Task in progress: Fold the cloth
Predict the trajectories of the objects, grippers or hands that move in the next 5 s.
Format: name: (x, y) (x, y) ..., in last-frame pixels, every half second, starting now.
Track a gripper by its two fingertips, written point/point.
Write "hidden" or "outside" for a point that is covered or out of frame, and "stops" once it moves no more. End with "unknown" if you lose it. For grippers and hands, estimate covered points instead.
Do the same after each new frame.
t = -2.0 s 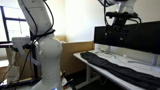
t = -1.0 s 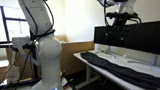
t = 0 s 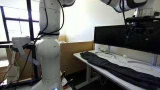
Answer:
black two-finger gripper: (127, 40)/(146, 42) (138, 44)/(157, 46) (144, 47)/(159, 50) (146, 48)/(159, 52) (148, 53)/(159, 57) (151, 62)/(159, 67) (149, 68)/(159, 74) (145, 73)/(159, 79) (142, 75)/(158, 81) (141, 77)/(158, 83) (143, 79)/(158, 85)

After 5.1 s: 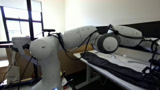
dark grey cloth: (123, 72) (123, 72) (123, 72) (123, 72) (123, 71) (122, 71) (121, 69) (119, 67) (117, 65) (114, 63) (113, 63)
black two-finger gripper: (143, 79)/(158, 85) (142, 77)/(157, 83) (143, 77)/(156, 83) (145, 79)/(153, 83) (147, 80)/(149, 81) (147, 78)/(148, 79) (145, 70)/(146, 71) (140, 61)/(142, 62) (136, 57)/(137, 57) (132, 53)/(133, 54) (129, 52)/(131, 52)

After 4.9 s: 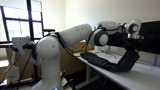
dark grey cloth: (113, 63) (113, 63) (110, 61) (107, 60) (104, 58) (102, 57) (101, 57) (100, 56) (98, 56) (96, 55) (96, 55)
black two-finger gripper: (129, 52)/(130, 52) (129, 52)/(131, 52) (124, 49)/(125, 50) (117, 47)/(119, 47) (111, 45)/(113, 45) (106, 43)/(108, 43) (104, 42)/(105, 42) (102, 42)/(104, 42) (99, 41)/(100, 41) (94, 41)/(96, 41) (93, 40)/(94, 41)

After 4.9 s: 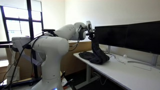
dark grey cloth: (96, 55) (95, 55) (94, 55) (94, 56) (93, 56) (92, 56) stops
black two-finger gripper: (93, 40)/(94, 41) (92, 40)/(93, 41) (91, 43)/(93, 43) (91, 44)/(93, 44) (90, 46)/(91, 47) (86, 48)/(88, 48) (85, 49)/(87, 49) (84, 49)/(87, 49) (82, 49)/(87, 49) (81, 49)/(86, 48) (81, 46)/(86, 45)

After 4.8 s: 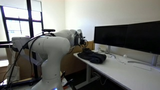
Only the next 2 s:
black two-finger gripper: (80, 47)/(86, 47) (81, 44)/(86, 43) (83, 41)/(88, 40) (85, 39)/(91, 38) (87, 37)/(92, 36)

